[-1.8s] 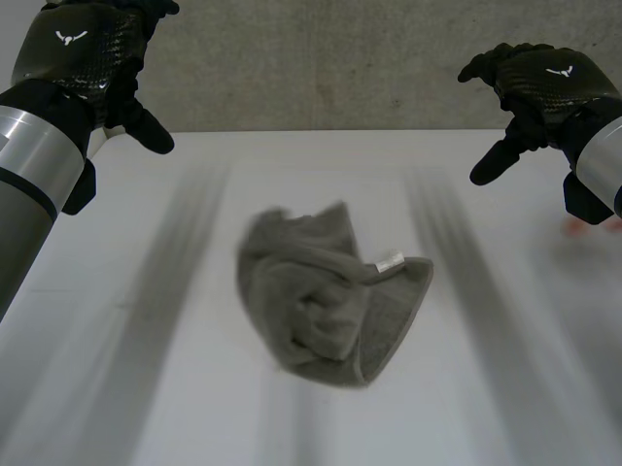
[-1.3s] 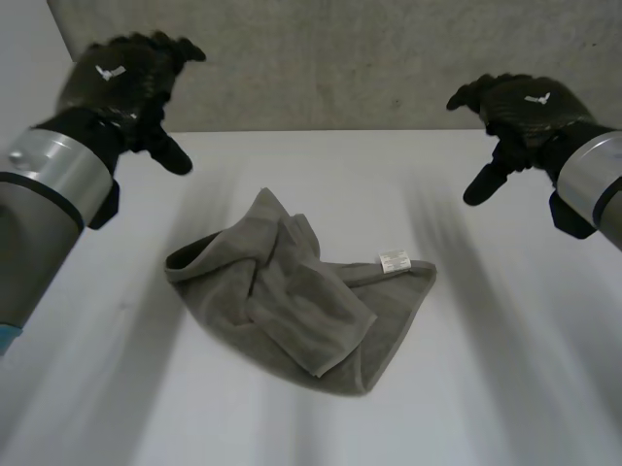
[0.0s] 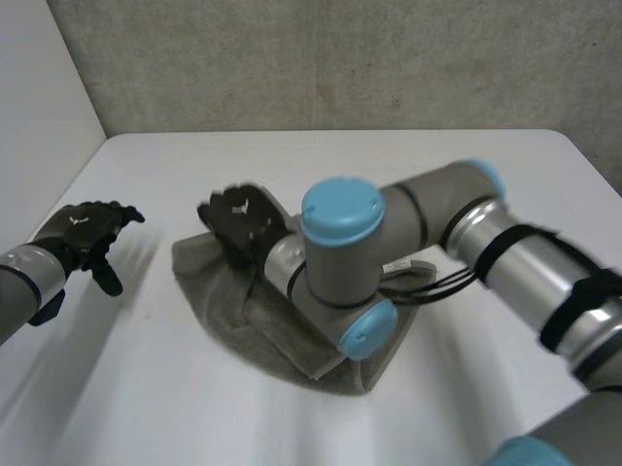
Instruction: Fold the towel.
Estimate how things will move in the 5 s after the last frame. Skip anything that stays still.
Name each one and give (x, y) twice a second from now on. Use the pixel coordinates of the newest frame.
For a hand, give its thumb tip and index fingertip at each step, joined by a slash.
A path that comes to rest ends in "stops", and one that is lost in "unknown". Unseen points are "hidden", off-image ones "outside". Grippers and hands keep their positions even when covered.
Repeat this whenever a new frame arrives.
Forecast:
gray towel: (299, 296) (325, 303) (341, 272) (318, 149) (292, 264) (300, 263) (309, 261) (318, 250) (328, 198) (334, 166) (326, 207)
left robot hand: (117, 291)/(142, 219) (214, 292)/(249, 230) (276, 251)/(312, 201) (216, 126)/(230, 91) (256, 318)/(274, 282) (244, 295)/(264, 258) (233, 271)/(253, 234) (220, 235)/(239, 199) (195, 149)/(210, 115) (174, 97)/(186, 66) (172, 184)/(185, 153)
right robot hand: (229, 258)/(202, 214) (331, 266)/(305, 226) (420, 236)/(397, 201) (440, 125)/(425, 90) (393, 275)/(367, 239) (411, 267)/(389, 231) (430, 260)/(410, 224) (447, 235)/(430, 198) (459, 138)/(445, 103) (466, 77)/(451, 42) (451, 160)/(418, 114)

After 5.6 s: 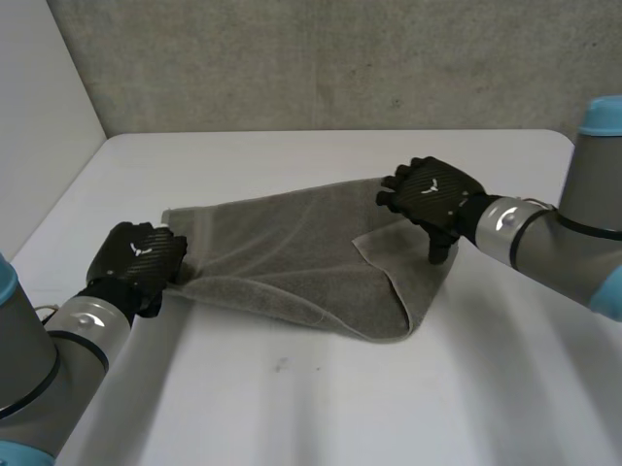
gray towel: (316, 257) (317, 256) (318, 255) (319, 254) (303, 228) (326, 267) (340, 160) (334, 201) (327, 241) (339, 273) (339, 283)
left robot hand: (169, 288)/(183, 258) (164, 288)/(179, 255) (159, 287)/(175, 253) (155, 286)/(172, 250) (134, 257)/(151, 223) (128, 233)/(143, 206) (144, 118)/(158, 95) (153, 203)/(168, 178) (162, 287)/(177, 260) (135, 323)/(156, 292) (145, 292)/(163, 262)
right robot hand: (434, 260)/(379, 200) (413, 261)/(371, 215) (392, 261)/(363, 230) (375, 262)/(356, 243) (420, 183)/(403, 155) (518, 207)/(502, 178) (540, 54)/(529, 29) (518, 164)/(504, 138) (495, 274)/(480, 247) (556, 314)/(534, 284) (539, 268)/(518, 238)

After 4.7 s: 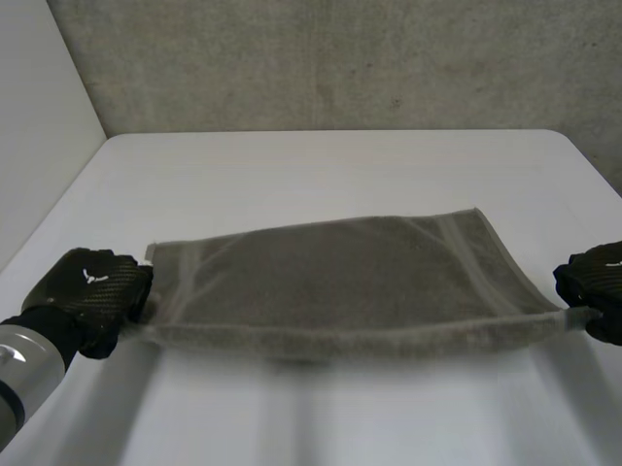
gray towel: (345, 284) (335, 282) (328, 265) (327, 266) (326, 267) (345, 272) (377, 280) (377, 283) (368, 284) (342, 290) (330, 296)
left robot hand: (121, 332)/(145, 299) (160, 265)/(176, 238) (173, 246)/(186, 216) (170, 259)/(184, 202) (167, 272)/(183, 189) (166, 276)/(183, 182) (166, 275)/(183, 180) (208, 290)/(226, 199) (259, 310)/(281, 224) (242, 284)/(260, 191) (254, 289)/(272, 196)
right robot hand: (589, 322)/(564, 291) (505, 231)/(488, 202) (479, 211)/(465, 181) (494, 239)/(481, 210) (509, 266)/(498, 239) (483, 253)/(467, 223) (429, 212)/(405, 176) (433, 242)/(413, 207) (453, 289)/(440, 256) (356, 324)/(336, 293) (331, 319)/(305, 270)

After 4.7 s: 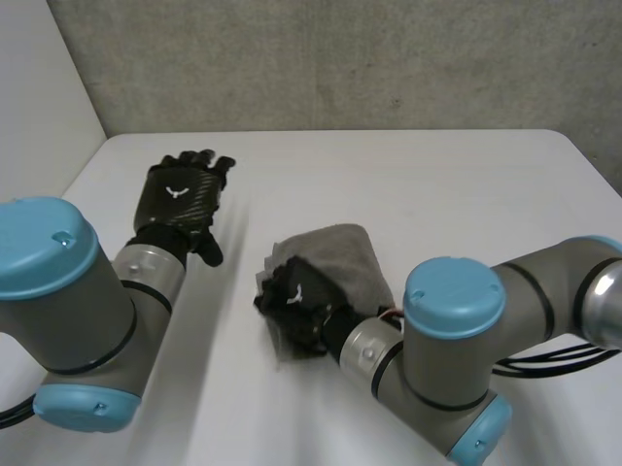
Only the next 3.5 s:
gray towel: (328, 293) (332, 297) (326, 300) (320, 300) (319, 300) (369, 292) (494, 273) (595, 258)
left robot hand: (217, 261)/(232, 162) (279, 308)/(299, 219) (281, 338)/(300, 250) (208, 243)/(218, 126) (177, 167)/(188, 31) (184, 161)/(201, 22) (183, 162)/(198, 24) (182, 163)/(196, 26)
right robot hand: (287, 335)/(259, 305) (361, 308)/(336, 247) (377, 312)/(349, 242) (452, 205)/(439, 112) (492, 147)/(488, 41) (474, 171)/(464, 69) (468, 181)/(454, 81) (464, 188)/(446, 89)

